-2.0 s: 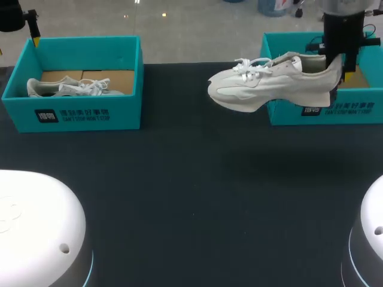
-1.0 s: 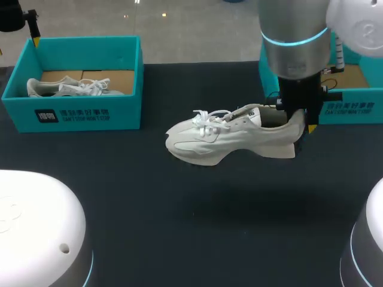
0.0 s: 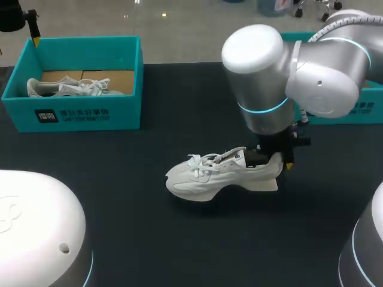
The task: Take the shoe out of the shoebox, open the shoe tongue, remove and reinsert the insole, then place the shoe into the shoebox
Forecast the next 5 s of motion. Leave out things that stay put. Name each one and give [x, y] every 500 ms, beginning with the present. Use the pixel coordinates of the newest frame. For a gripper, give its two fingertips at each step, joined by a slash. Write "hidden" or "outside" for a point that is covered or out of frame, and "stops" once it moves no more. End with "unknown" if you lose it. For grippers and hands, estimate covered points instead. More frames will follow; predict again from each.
white sneaker: [224, 175] [214, 186] [212, 190] stops
robot's right gripper: [281, 167]/[286, 166] [268, 180]/[274, 180] [261, 186]/[269, 186] [242, 174]/[274, 171] [236, 149]/[268, 137] [240, 150]/[271, 135] [250, 152]/[271, 127] [266, 160]/[270, 128] [282, 168]/[275, 137] [284, 175]/[281, 146] [287, 181]/[282, 152]

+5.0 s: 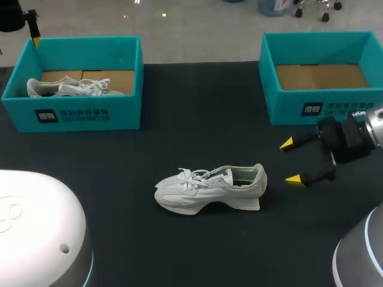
robot's left gripper: [32, 45]/[0, 52] [32, 45]/[0, 52] [32, 45]/[0, 52] [32, 45]/[0, 52] [32, 45]/[0, 52] [32, 45]/[0, 52] [32, 45]/[0, 52] [32, 45]/[0, 52] [32, 45]/[0, 52] [37, 44]/[8, 55] [49, 43]/[32, 63]
robot's right gripper: [287, 181]/[282, 152] [287, 181]/[282, 153] [287, 181]/[282, 153] [275, 184]/[275, 156] [268, 194]/[266, 167] [257, 200]/[255, 175] [248, 204]/[246, 179] [243, 204]/[241, 182] stops

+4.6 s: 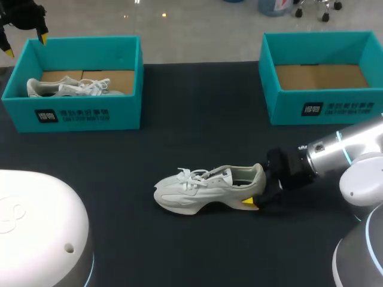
robot's left gripper: [40, 43]/[13, 56] [48, 43]/[33, 64] [64, 48]/[57, 70] [82, 46]/[91, 63] [106, 54]/[116, 72] [119, 62]/[129, 81] [119, 62]/[129, 81] [126, 75]/[149, 88] [141, 95]/[172, 105] [156, 123]/[188, 132] [159, 126]/[191, 135]

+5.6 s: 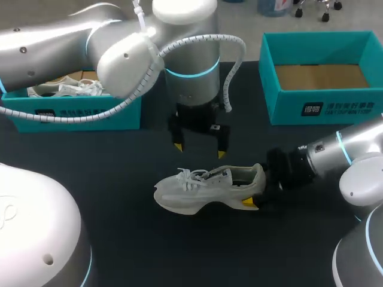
robot's left gripper: [184, 149]/[217, 154] [196, 168]/[229, 172] [203, 170]/[236, 172] [198, 172]/[231, 173] [198, 173]/[231, 174] [202, 177]/[234, 178] [192, 180]/[224, 180] [197, 178]/[211, 177] [201, 172]/[202, 172] [174, 173]/[176, 173] [157, 186]/[158, 185]

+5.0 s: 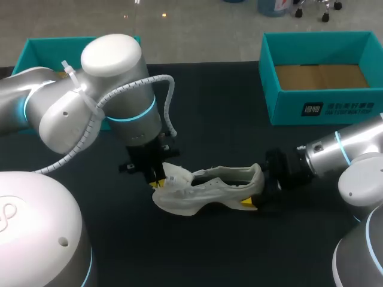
robot's left gripper: [157, 186]/[158, 185] [157, 194]/[158, 194] [157, 186]/[178, 181] [157, 157]/[188, 161] [168, 153]/[191, 168] [197, 144]/[203, 158] [222, 157]/[222, 158] [227, 170]/[227, 170] [231, 173]/[231, 173] [232, 182]/[232, 183] [229, 190]/[229, 190]

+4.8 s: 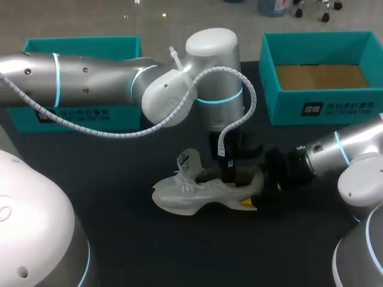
black and blue insole: [208, 191] [208, 191] [208, 191] hidden hidden hidden hidden [216, 178] [220, 177] stops
robot's left gripper: [231, 187]/[231, 187] [228, 194]/[228, 195] [228, 195]/[228, 199] [228, 196]/[228, 197] [228, 194]/[228, 195] [223, 185]/[223, 186] [218, 175]/[218, 175] [229, 168]/[229, 168] [238, 170]/[238, 171] [235, 168]/[237, 186] [228, 168]/[230, 181]

